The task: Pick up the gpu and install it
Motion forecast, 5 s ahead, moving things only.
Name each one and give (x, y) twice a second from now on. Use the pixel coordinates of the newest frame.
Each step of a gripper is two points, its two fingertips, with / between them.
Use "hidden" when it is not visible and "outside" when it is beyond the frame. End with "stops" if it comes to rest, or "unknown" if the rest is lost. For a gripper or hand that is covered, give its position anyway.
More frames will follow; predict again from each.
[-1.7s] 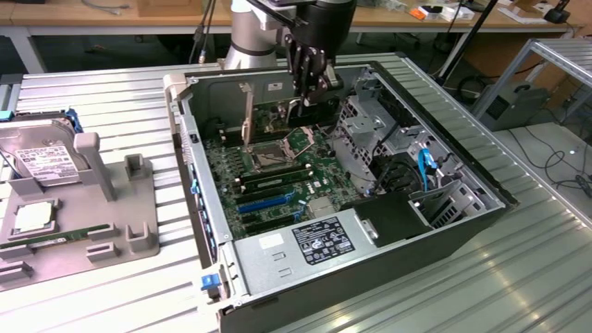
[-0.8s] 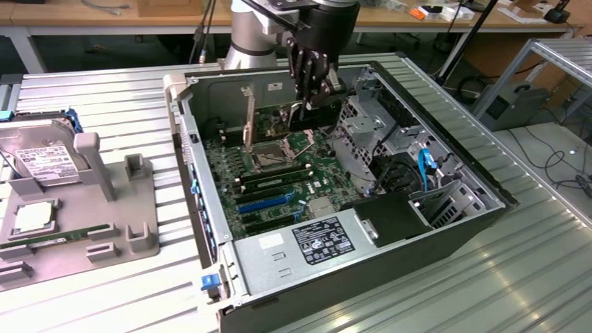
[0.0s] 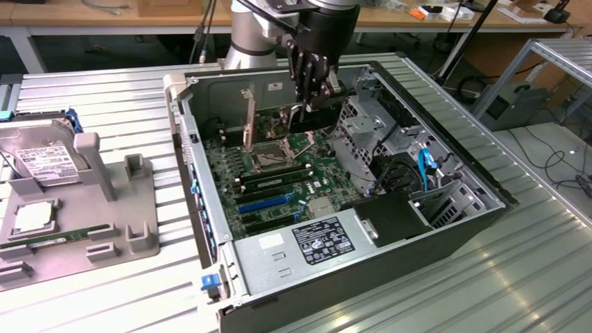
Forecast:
graphics card with metal bracket: (291, 122) (291, 124) (292, 125) (292, 126) (292, 129) (292, 130) (292, 131) (292, 133) stops
gripper: (300, 111)/(305, 118) (300, 112)/(305, 119) (301, 114)/(305, 121) (301, 116)/(305, 123) (301, 117)/(306, 124) (301, 119)/(306, 126) (301, 120)/(306, 128) (301, 122)/(306, 129) stops

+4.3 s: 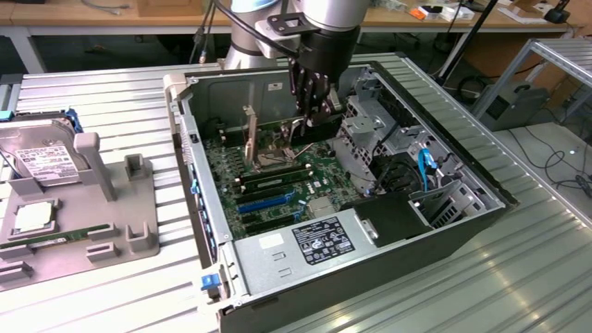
graphics card with metal bracket: (292, 135) (292, 137) (292, 139) (292, 140) (292, 141) (292, 142) (292, 145) (292, 147) (292, 149) stops
gripper: (301, 124)/(306, 132) (301, 126)/(306, 133) (301, 127)/(306, 134) (301, 129)/(305, 136) (301, 131)/(305, 138) (301, 133)/(305, 140) (301, 135)/(305, 143) (301, 137)/(305, 145) (301, 139)/(305, 146) stops

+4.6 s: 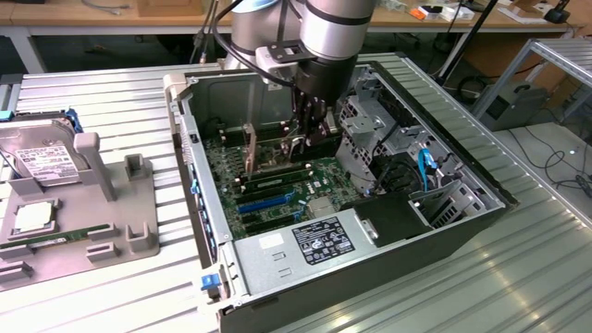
graphics card with metal bracket: (292, 151) (292, 153) (291, 154) (291, 156) (291, 158) (287, 161) (284, 162) (282, 165) (280, 168) (278, 171) (276, 174)
gripper: (302, 142)/(305, 149) (302, 144)/(306, 151) (302, 146)/(306, 153) (302, 148)/(305, 155) (300, 149)/(304, 157) (294, 151)/(298, 159) (292, 153)/(295, 160) (290, 154)/(294, 162) (288, 158)/(292, 166) (288, 161)/(292, 169) (284, 165)/(288, 173)

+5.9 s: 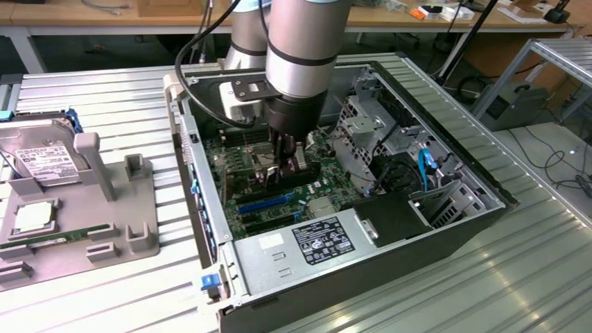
graphics card with metal bracket: (272, 178) (270, 180) (269, 182) (267, 185) (265, 187) stops
gripper: (279, 170)/(282, 178) (277, 172)/(280, 180) (276, 175)/(279, 184) (274, 178)/(277, 186) (272, 179)/(275, 188) stops

